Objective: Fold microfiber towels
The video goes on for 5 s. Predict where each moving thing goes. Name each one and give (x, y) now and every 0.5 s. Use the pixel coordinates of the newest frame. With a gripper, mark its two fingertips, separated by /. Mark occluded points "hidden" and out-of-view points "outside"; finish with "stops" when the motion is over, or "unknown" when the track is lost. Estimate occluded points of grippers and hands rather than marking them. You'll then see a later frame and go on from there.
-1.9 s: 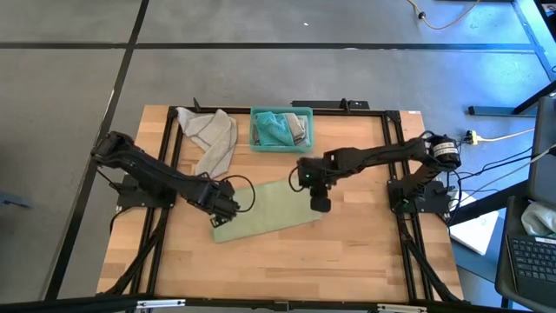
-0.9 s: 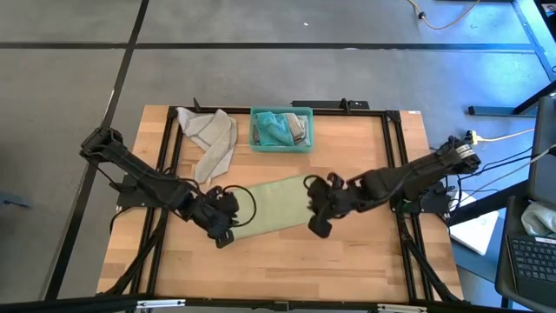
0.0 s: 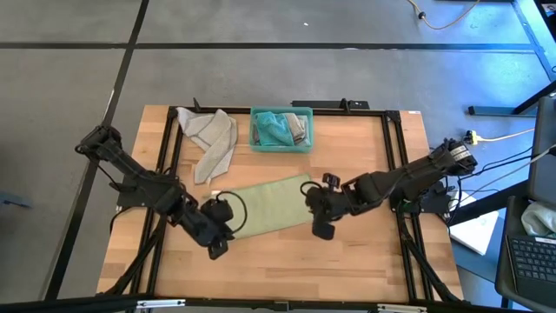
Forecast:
light green microfiber towel: (264, 208) (264, 208) (264, 208) (264, 208) (264, 208) (264, 208) (264, 209) (268, 212) (276, 213) stops
robot's left gripper: (233, 233)/(234, 238) (222, 244)/(224, 249) (212, 232)/(211, 242) (217, 239)/(216, 255) (216, 234)/(217, 249) (218, 232)/(220, 246) (219, 236)/(220, 244) (227, 251)/(227, 251) (247, 245)/(247, 245) (257, 244)/(257, 244) (258, 246)/(258, 246)
robot's right gripper: (309, 212)/(311, 204) (294, 230)/(295, 221) (281, 219)/(285, 211) (280, 220)/(283, 212) (280, 227)/(283, 219) (281, 227)/(283, 219) (281, 227)/(283, 219) (278, 229)/(280, 221) (268, 245)/(270, 237) (263, 250)/(266, 234) (261, 251)/(264, 235)

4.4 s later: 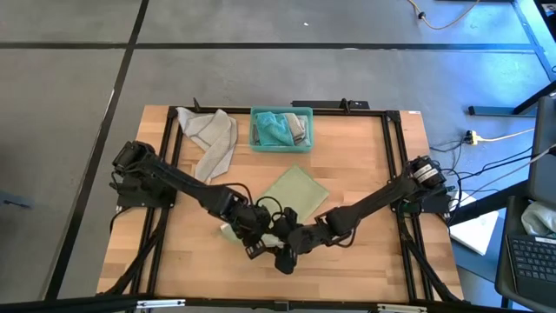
light green microfiber towel: (278, 211) (279, 212) (279, 213) (280, 213) (280, 214) (281, 215) (284, 216) (285, 217) (285, 217) (287, 216) (290, 215)
robot's left gripper: (257, 243)/(257, 243) (257, 247)/(257, 247) (260, 247)/(260, 247) (262, 247)/(262, 247) (262, 247)/(263, 248) (258, 248)/(258, 250) (255, 248)/(254, 253) (255, 253)/(257, 267) (253, 250)/(258, 264) (253, 254)/(258, 268) (253, 255)/(256, 264)
robot's right gripper: (263, 249)/(266, 233) (262, 250)/(264, 234) (261, 252)/(263, 236) (261, 250)/(263, 240) (264, 252)/(264, 249) (269, 255)/(269, 255) (275, 248)/(275, 247) (275, 247)/(275, 245) (275, 248)/(275, 247) (273, 245)/(274, 244) (274, 242)/(274, 242)

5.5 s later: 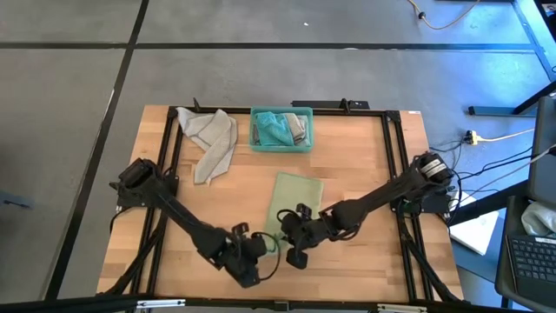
light green microfiber towel: (294, 214) (297, 210) (297, 206) (296, 203) (295, 198) (295, 196) stops
robot's left gripper: (260, 256)/(260, 256) (278, 230)/(278, 230) (283, 207)/(283, 207) (281, 186)/(281, 186) (283, 176)/(283, 176) (284, 171)/(285, 174) (279, 164)/(280, 169) (274, 176)/(276, 181) (269, 168)/(271, 173) (261, 158)/(263, 163) (259, 156)/(261, 161)
robot's right gripper: (281, 240)/(282, 239) (307, 241)/(308, 240) (318, 214)/(319, 212) (313, 197)/(314, 196) (315, 189)/(316, 188) (315, 187)/(316, 186) (319, 189)/(327, 179) (323, 192)/(332, 188) (316, 208)/(324, 210) (300, 233)/(310, 236) (301, 220)/(311, 225)

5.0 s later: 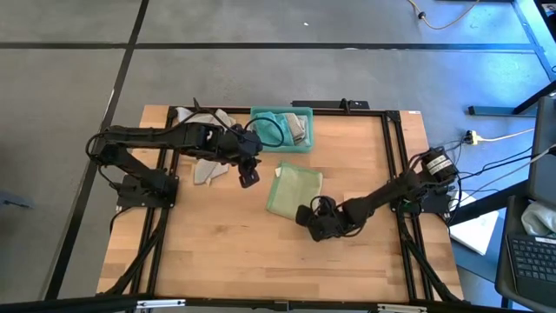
light green microfiber towel: (295, 193) (295, 193) (295, 193) (295, 193) (295, 193) (295, 193) (293, 197) (291, 201) (289, 206) stops
robot's left gripper: (259, 156)/(261, 161) (257, 156)/(259, 162) (273, 183)/(272, 190) (277, 210)/(275, 218) (285, 212)/(282, 221) (280, 209)/(277, 218) (280, 206)/(278, 214) (272, 211)/(272, 211) (266, 214)/(266, 214) (275, 199)/(275, 199) (278, 195)/(278, 195)
robot's right gripper: (301, 220)/(311, 225) (307, 227)/(319, 231) (308, 229)/(317, 222) (315, 232)/(316, 218) (308, 226)/(311, 213) (305, 224)/(308, 212) (305, 223)/(307, 218) (301, 231)/(302, 228) (296, 232)/(298, 227) (310, 223)/(314, 214) (318, 207)/(323, 199)

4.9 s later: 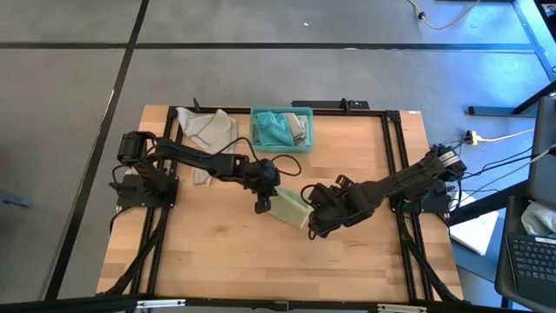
light green microfiber towel: (289, 206) (289, 206) (289, 205) (287, 202) (283, 199) (282, 198) (280, 198) stops
robot's left gripper: (277, 195)/(277, 195) (278, 189)/(278, 189) (277, 191)/(277, 192) (281, 188)/(281, 189) (279, 187)/(279, 187) (279, 185)/(279, 186) (273, 173)/(275, 182) (266, 175)/(269, 184) (262, 176)/(265, 186) (266, 189)/(264, 200) (268, 199)/(264, 210)
robot's right gripper: (318, 208)/(324, 199) (308, 212)/(313, 203) (299, 216)/(305, 208) (295, 216)/(301, 207) (290, 200)/(294, 196) (292, 199)/(294, 196) (290, 198)/(292, 195) (278, 195)/(283, 189) (296, 205)/(302, 195) (292, 222)/(292, 208) (285, 217)/(286, 203)

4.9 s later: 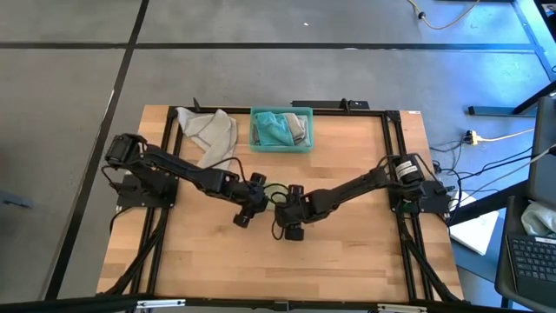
light green microfiber towel: (278, 197) (278, 193) (278, 192) (279, 180) (281, 156) (282, 134) (281, 137) (281, 138) (281, 135) (277, 131) (273, 126)
robot's left gripper: (266, 200)/(262, 210) (267, 200)/(263, 211) (266, 197)/(264, 207) (265, 194)/(265, 195) (273, 151)/(273, 151) (270, 116)/(270, 116) (268, 132)/(268, 132) (268, 131)/(268, 131) (269, 122)/(269, 123) (261, 111)/(262, 115) (258, 111)/(260, 115)
robot's right gripper: (285, 219)/(286, 206) (285, 211)/(287, 198) (290, 210)/(291, 202) (290, 204)/(290, 203) (294, 164)/(294, 163) (295, 124)/(295, 123) (293, 136)/(293, 136) (294, 134)/(294, 133) (295, 125)/(295, 123) (297, 112)/(300, 103) (290, 127)/(293, 121)

